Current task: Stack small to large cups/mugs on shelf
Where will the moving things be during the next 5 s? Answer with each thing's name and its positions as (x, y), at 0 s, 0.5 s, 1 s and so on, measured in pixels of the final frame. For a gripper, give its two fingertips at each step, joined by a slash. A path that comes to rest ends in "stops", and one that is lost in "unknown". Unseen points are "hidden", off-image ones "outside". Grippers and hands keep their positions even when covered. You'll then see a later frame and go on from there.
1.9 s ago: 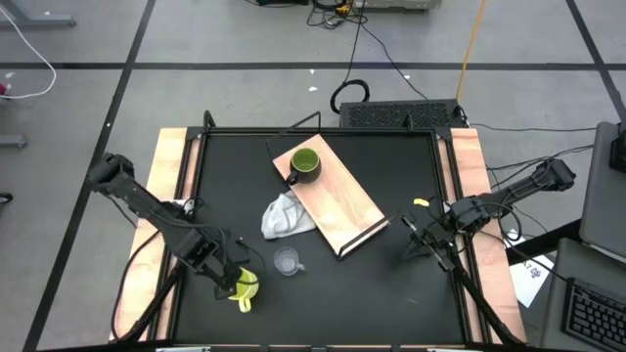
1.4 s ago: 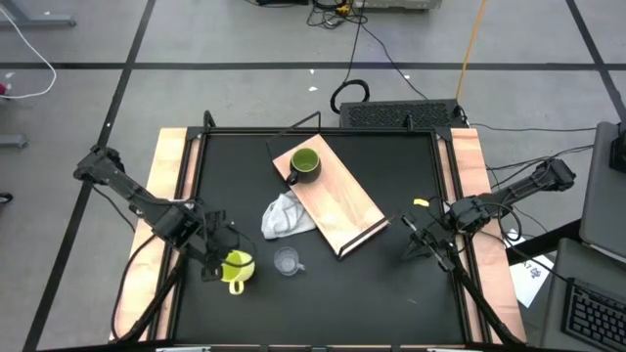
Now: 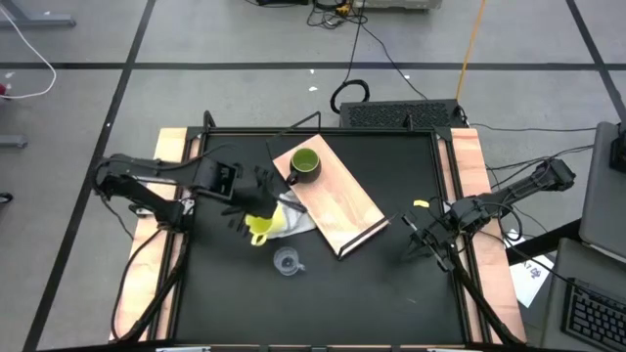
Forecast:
yellow mug: (265, 221) (290, 208) (303, 201) (310, 198) (316, 196) stops
left gripper: (261, 214)/(265, 209) (286, 202)/(290, 197) (299, 196)/(303, 191) (306, 193)/(310, 188) (312, 190)/(316, 186) (315, 190)/(319, 186) (314, 192)/(319, 188) (314, 194)/(319, 190) (313, 195)/(321, 188) (310, 200)/(326, 188) (310, 197)/(328, 186)

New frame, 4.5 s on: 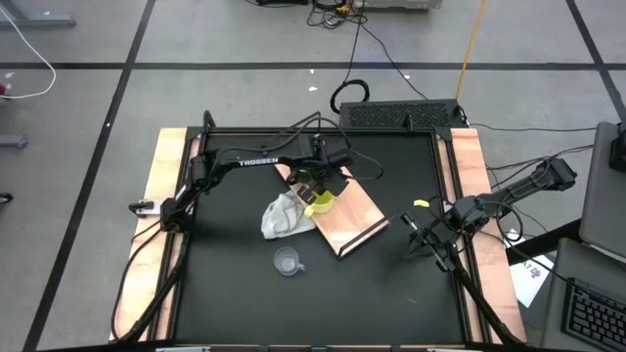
left gripper: (310, 200)/(326, 188) (310, 197)/(328, 186) (288, 198)/(306, 184) (266, 218)/(279, 204) (265, 237)/(270, 229) (264, 243)/(265, 240) (263, 245)/(264, 242) (261, 245)/(262, 242) stops
right gripper: (403, 257)/(405, 260) (402, 257)/(404, 260) (402, 257)/(404, 260) (402, 257)/(404, 260) (402, 257)/(404, 260) (402, 257)/(404, 260) (402, 257)/(404, 260) (403, 254)/(405, 257) (404, 249)/(406, 252) (405, 244)/(407, 247) (393, 242)/(395, 244)

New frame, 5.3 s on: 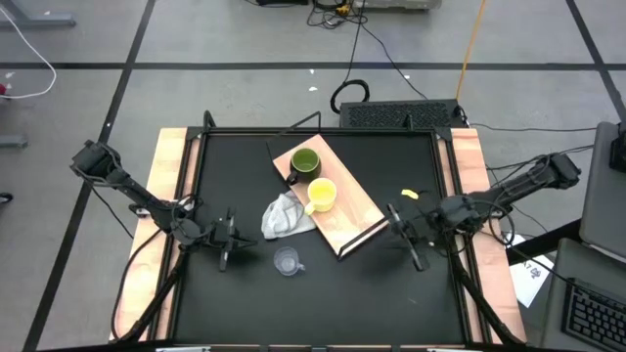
right gripper: (380, 242)/(382, 244) (343, 243)/(345, 246) (323, 243)/(326, 246) (304, 251)/(307, 254) (295, 263)/(302, 267) (293, 253)/(307, 262) (289, 253)/(304, 266) (288, 254)/(302, 267) (289, 254)/(303, 267) (289, 254)/(302, 267) (296, 251)/(309, 262)

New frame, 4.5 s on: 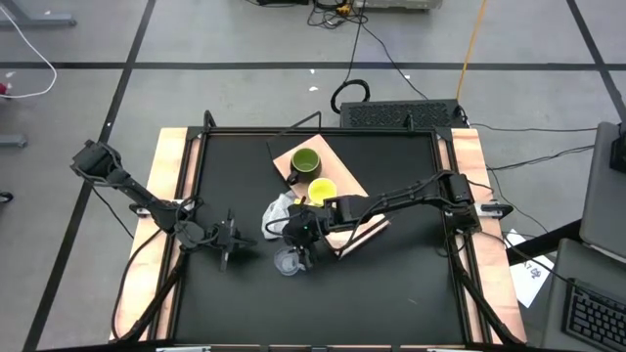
left gripper: (257, 243)/(257, 242) (257, 243)/(257, 242) (257, 243)/(257, 242) (256, 245)/(256, 242) (254, 249)/(255, 246) (253, 251)/(254, 248) (253, 251)/(254, 248) (258, 250)/(259, 247) (270, 245)/(271, 242) (274, 248)/(277, 240) (276, 259)/(280, 243)
right gripper: (289, 254)/(302, 267) (296, 251)/(309, 262) (330, 253)/(339, 261) (362, 255)/(366, 261) (382, 244)/(385, 247) (395, 237)/(397, 240) stops

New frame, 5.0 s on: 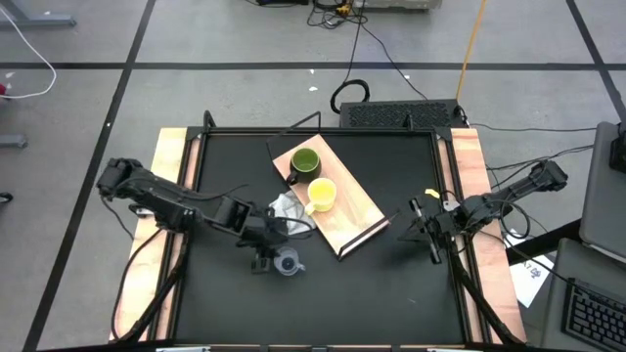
small clear plastic cup: (287, 261) (287, 261) (287, 261) (287, 263) (288, 273) (297, 277) (306, 280) (314, 282) stops
left gripper: (276, 259)/(280, 243) (278, 261)/(282, 245) (281, 262)/(284, 248) (281, 263)/(283, 257) (282, 269)/(284, 266) (290, 273)/(292, 269) (300, 277)/(302, 273) (307, 280)/(309, 275) (306, 282)/(309, 271) (302, 289)/(311, 265) (291, 284)/(300, 259)

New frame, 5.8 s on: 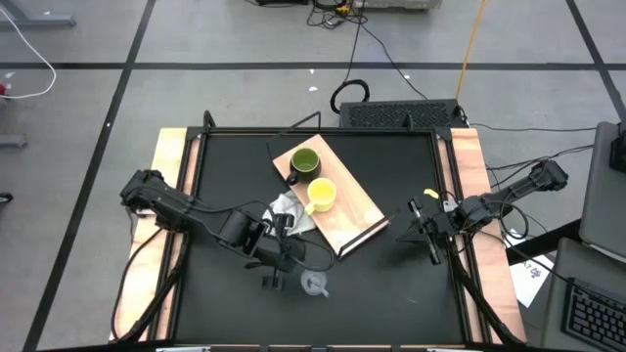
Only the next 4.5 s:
left gripper: (272, 276)/(282, 248) (269, 273)/(279, 246) (262, 261)/(272, 240) (247, 257)/(251, 251) (239, 260)/(242, 256) (230, 257)/(232, 254) (224, 250)/(226, 247) stops
right gripper: (396, 239)/(398, 242) (396, 239)/(398, 242) (396, 239)/(398, 242) (396, 239)/(398, 242) (396, 239)/(398, 242) (396, 239)/(398, 242) (396, 239)/(398, 242) (400, 237)/(404, 243) (406, 236)/(412, 247) (394, 240)/(403, 255)

